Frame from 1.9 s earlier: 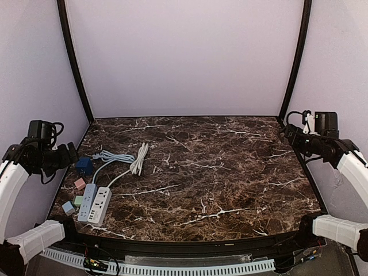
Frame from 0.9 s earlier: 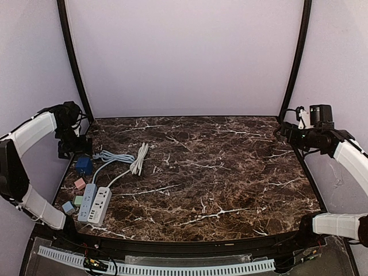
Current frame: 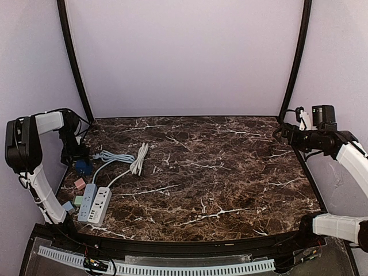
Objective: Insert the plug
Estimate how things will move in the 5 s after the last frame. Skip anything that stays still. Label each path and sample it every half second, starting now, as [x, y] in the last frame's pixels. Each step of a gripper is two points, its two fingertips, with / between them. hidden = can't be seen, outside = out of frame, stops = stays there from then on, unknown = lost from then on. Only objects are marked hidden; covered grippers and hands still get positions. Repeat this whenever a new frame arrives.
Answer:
blue cube socket adapter: [84, 166] [83, 166] [83, 166] [83, 166] [84, 160] [90, 150] [123, 142] [153, 152] [185, 168] [201, 176] [207, 180]
robot's left gripper: [72, 166]/[89, 165] [76, 168]/[91, 166] [77, 169]/[91, 168] [78, 170]/[91, 168] [79, 170]/[89, 169] [83, 154]/[94, 151] [114, 143]/[123, 141] [143, 154]/[151, 160] [178, 169]/[185, 179] [194, 174]/[200, 184] [198, 178]/[205, 187]
robot's right gripper: [273, 134]/[290, 141] [273, 134]/[289, 142] [273, 134]/[289, 142] [272, 136]/[289, 143] [272, 136]/[289, 144] [270, 135]/[286, 143] [251, 133]/[262, 142] [229, 138]/[240, 154] [213, 152]/[226, 171] [205, 164]/[219, 182] [200, 169]/[214, 186]

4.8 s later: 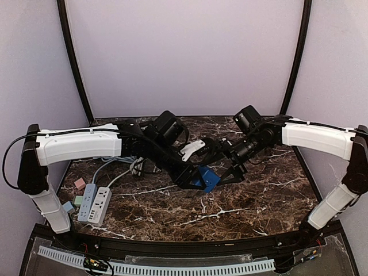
blue cube socket adapter: [206, 179] [208, 182] [210, 183] [218, 178] [225, 174] [229, 174] [231, 175] [233, 174] [236, 172] [248, 168] [256, 169]
white power strip with cord: [100, 205] [100, 205] [100, 205] [100, 205] [100, 205] [100, 205] [100, 205] [100, 205] [104, 206] [128, 200] [144, 193]
robot's left gripper: [198, 178]/[204, 187] [199, 180]/[206, 189] [194, 175]/[207, 191] [155, 166]/[172, 182] [118, 162]/[139, 171] [124, 166]/[142, 172] [128, 167]/[144, 172] [134, 167]/[144, 171] [143, 171]/[151, 173] [179, 170]/[188, 171] [190, 159]/[198, 159]
robot's right gripper: [201, 166]/[216, 184] [202, 175]/[212, 185] [203, 177]/[214, 187] [213, 171]/[223, 180] [219, 170]/[231, 177] [224, 170]/[235, 177] [225, 171]/[237, 178] [227, 170]/[239, 177] [230, 168]/[242, 175] [240, 163]/[252, 169] [250, 165]/[263, 171]

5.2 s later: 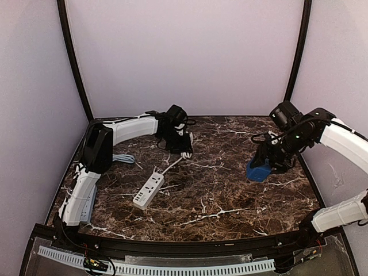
blue cube socket adapter: [259, 170] [256, 168] [253, 163] [253, 159] [253, 158] [254, 157] [258, 157] [261, 158] [257, 158] [240, 157] [222, 161]
white power strip with cord: [149, 190] [151, 184] [151, 184] [151, 184] [151, 184] [152, 184] [165, 187] [183, 192] [187, 192] stops
robot's left gripper: [183, 153]/[191, 152] [157, 142]/[168, 139] [152, 142]/[170, 138] [141, 162]/[163, 163] [141, 185]/[161, 186] [145, 190]/[162, 190] [154, 193]/[167, 194] [180, 200]/[196, 202] [176, 199]/[200, 203] [142, 175]/[168, 180] [112, 168]/[136, 176]
robot's right gripper: [252, 166]/[265, 172] [249, 165]/[263, 170] [245, 159]/[258, 164] [246, 155]/[259, 160] [246, 154]/[259, 159] [248, 154]/[260, 160] [251, 155]/[263, 160] [255, 156]/[268, 160] [250, 157]/[263, 161] [234, 154]/[246, 158] [215, 159]/[227, 163]

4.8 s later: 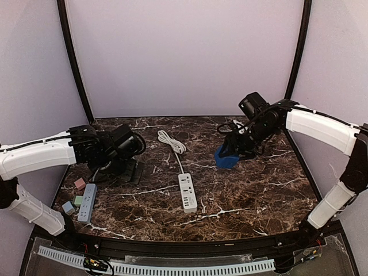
blue cube socket adapter: [227, 157] [214, 167] [200, 166] [195, 168] [191, 170] [189, 171] stops
robot's left gripper: [116, 168]/[140, 175] [102, 171]/[125, 181] [92, 167]/[116, 177] stops
robot's right gripper: [220, 156]/[232, 159] [206, 166]/[219, 169] [192, 164]/[205, 168] [187, 166]/[200, 171] [182, 167]/[196, 171] [181, 170]/[195, 173] [182, 170]/[196, 173] stops

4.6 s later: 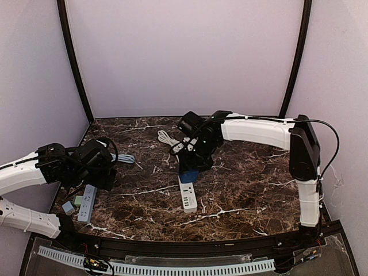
blue cube socket adapter: [189, 173] [190, 173] [191, 174] [191, 174] [192, 175] [199, 171] [209, 162] [210, 161] stops
white power strip with cord: [187, 192] [190, 192] [191, 191] [191, 191] [193, 191] [200, 187] [210, 179] [211, 178] [214, 177] stops
robot's left gripper: [90, 166]/[114, 176] [90, 166]/[114, 176] [89, 167]/[113, 177] [89, 167]/[113, 177] [89, 167]/[113, 177] [89, 168]/[113, 178] [90, 169]/[114, 179] [95, 168]/[119, 178] [92, 161]/[118, 167] [66, 169]/[91, 164] [65, 189]/[81, 181]
robot's right gripper: [182, 173]/[195, 172] [182, 173]/[196, 173] [183, 175]/[198, 175] [184, 176]/[198, 176] [183, 177]/[198, 176] [188, 176]/[202, 174] [204, 164]/[217, 163] [204, 162]/[217, 162] [205, 164]/[227, 162] [203, 148]/[225, 147] [205, 141]/[227, 139]

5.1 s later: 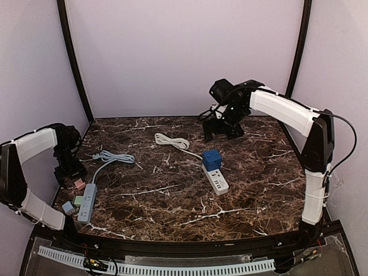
small pink plug: [80, 184] [80, 184] [82, 181] [101, 179] [127, 181] [140, 187] [144, 187] stops
robot's left gripper: [68, 189]/[83, 181] [75, 187]/[86, 181] [78, 185]/[85, 181] [92, 170]/[100, 166] [127, 188]/[136, 185] [134, 191]/[153, 187] [131, 178]/[152, 181] [140, 176]/[153, 189] [141, 178]/[143, 197] [140, 177]/[139, 196] [142, 178]/[139, 195]
robot's right gripper: [206, 141]/[228, 139] [207, 141]/[229, 139] [208, 141]/[230, 139] [207, 139]/[229, 137] [217, 144]/[239, 144] [228, 149]/[252, 150] [230, 150]/[254, 150] [234, 151]/[258, 151] [241, 154]/[265, 155] [245, 157]/[269, 159] [245, 158]/[269, 160]

